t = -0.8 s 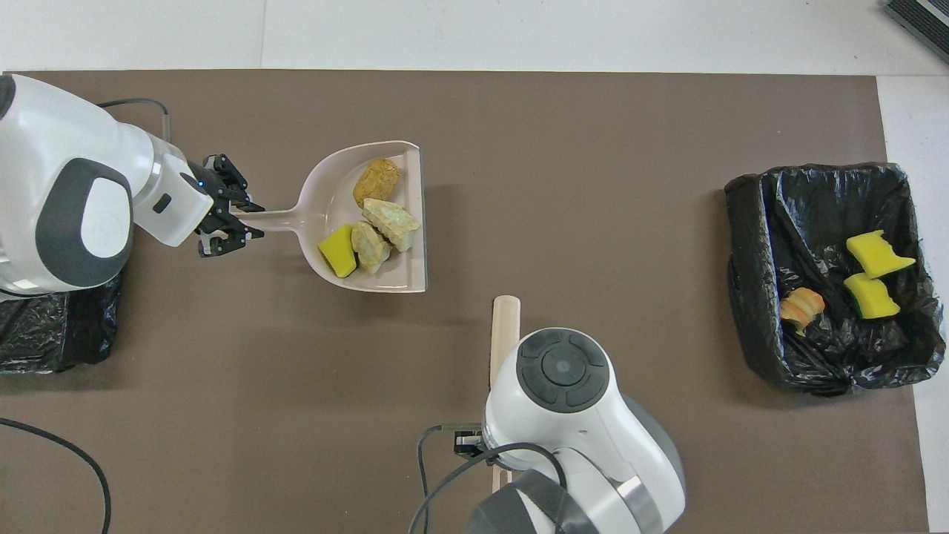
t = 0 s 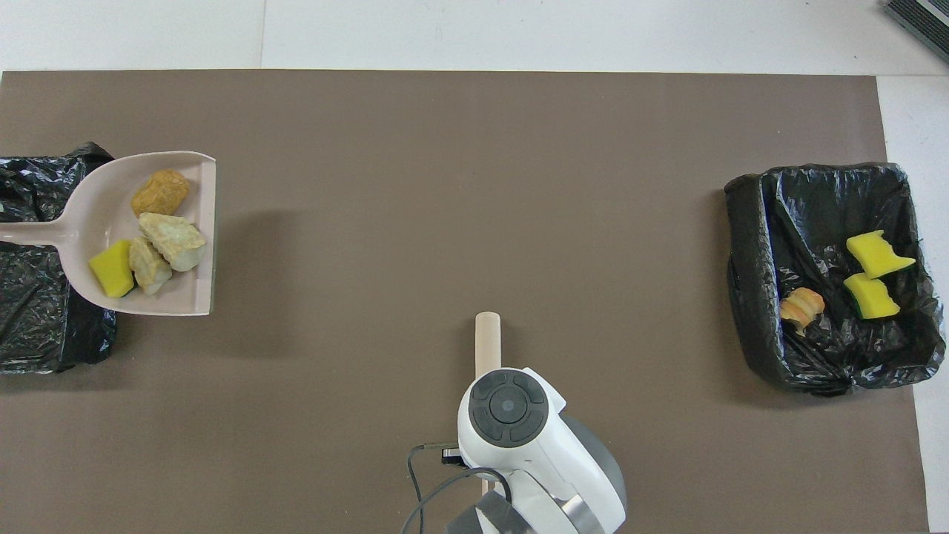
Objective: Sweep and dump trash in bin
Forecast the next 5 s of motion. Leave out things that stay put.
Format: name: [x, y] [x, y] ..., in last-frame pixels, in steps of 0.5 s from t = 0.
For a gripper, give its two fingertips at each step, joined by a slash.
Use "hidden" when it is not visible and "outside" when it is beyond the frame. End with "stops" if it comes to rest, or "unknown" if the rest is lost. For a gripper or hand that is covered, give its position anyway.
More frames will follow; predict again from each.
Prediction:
beige dustpan: [136, 233] [8, 264] [0, 263] hidden hidden hidden hidden hidden [0, 266] [71, 266] [200, 246]
golden brown nugget: [160, 193] [26, 221] hidden [13, 237] [10, 239] [10, 239] [10, 239] [10, 239] hidden hidden hidden
pastry piece: [173, 239] [39, 271] [15, 269] [58, 261] [58, 261] [58, 261] [58, 261] [58, 261] [58, 261] hidden [58, 261]
pastry piece: [148, 266] [10, 299] hidden [22, 277] [22, 277] [22, 277] [22, 277] [22, 277] hidden hidden hidden
robot's left gripper: outside/[3, 221] outside outside outside outside outside outside outside outside outside [86, 299]/[75, 278]
robot's right gripper: [500, 459]/[483, 460] [508, 458]/[492, 458] [506, 459]/[488, 459] [521, 446]/[464, 448] [579, 358]/[519, 354] [654, 291]/[592, 284] [722, 257]/[654, 254] [840, 237]/[758, 242] [873, 247]/[788, 250] [880, 247]/[795, 249] [902, 248]/[817, 246]

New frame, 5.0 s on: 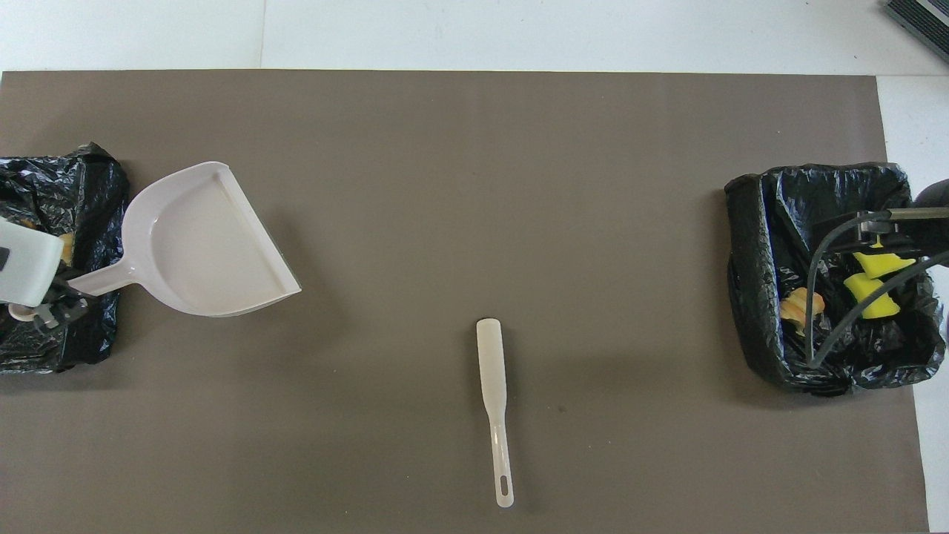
beige dustpan: [199, 246] [337, 227] [435, 208] [481, 198] [489, 196] stops
robot's left gripper: [85, 299]/[73, 278] [273, 294]/[256, 277] [404, 290]/[385, 280] [469, 271]/[450, 266] [482, 248]/[442, 238] [386, 189]/[327, 178] [276, 181]/[211, 172] [188, 204]/[109, 197] [138, 225]/[54, 220] [48, 291]/outside [88, 264]/outside
robot's right gripper: [902, 248]/[817, 246] [901, 248]/[816, 246] [891, 247]/[807, 247] [896, 248]/[811, 247] [894, 248]/[810, 247] [892, 248]/[808, 247] [904, 248]/[820, 246] [904, 248]/[820, 246] [892, 256]/[808, 255] [881, 259]/[800, 261] [877, 253]/[797, 255]

